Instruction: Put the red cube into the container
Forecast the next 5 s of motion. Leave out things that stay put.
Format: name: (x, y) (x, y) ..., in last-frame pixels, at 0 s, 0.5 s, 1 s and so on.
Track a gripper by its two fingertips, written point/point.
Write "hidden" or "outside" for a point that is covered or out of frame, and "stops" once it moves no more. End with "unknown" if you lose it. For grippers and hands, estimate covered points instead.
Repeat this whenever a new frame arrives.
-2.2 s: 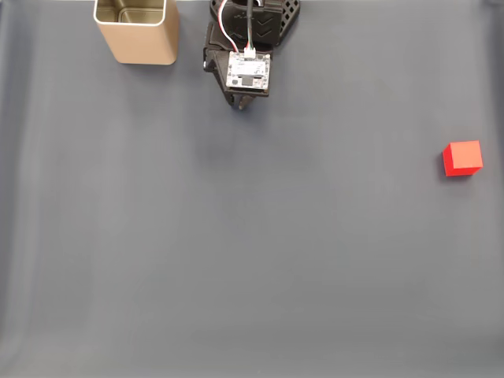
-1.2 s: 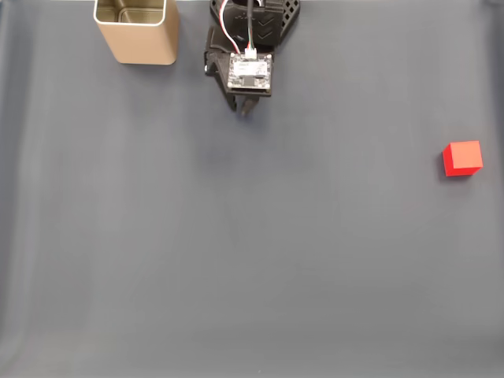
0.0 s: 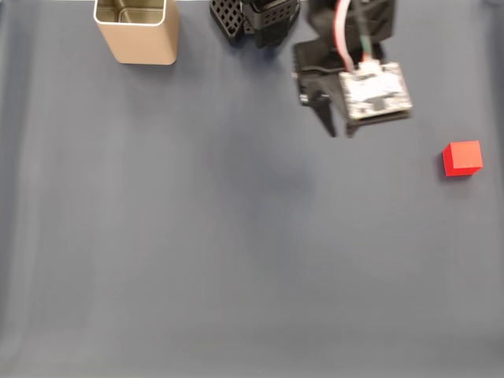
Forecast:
red cube: (462, 158) (462, 158) (462, 158) (462, 158) (462, 158) (462, 158) (462, 158) (458, 159) (454, 158) (362, 153) (249, 146)
gripper: (336, 132)/(339, 132) (424, 127)/(428, 126) (460, 134)/outside (446, 143)/outside (442, 150)/outside (437, 152)/(501, 150) (438, 152)/(502, 152) (435, 154)/(469, 155) (434, 153)/(452, 153) (395, 171)/(415, 171) (249, 154)/(268, 161)

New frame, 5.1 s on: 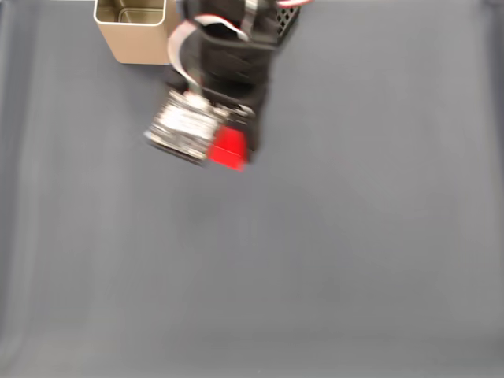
red cube: (227, 145) (156, 73) (118, 17) (128, 7) (135, 0) (134, 1) (140, 8) (146, 14) stops
gripper: (223, 145)/(241, 154) (127, 72)/(139, 87) (123, 7)/(131, 23) outside/(138, 5) outside/(141, 0) outside/(137, 2) outside/(132, 29) outside/(137, 46) outside/(131, 46) outside/(114, 3) (151, 75)/(151, 75)

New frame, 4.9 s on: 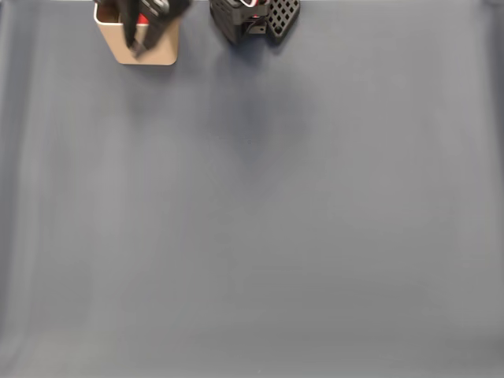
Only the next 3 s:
gripper: (134, 56)/(134, 56) (223, 121)/(223, 121) (240, 132)/(240, 132) (241, 109)/(241, 109) (241, 98)/(241, 98) stops

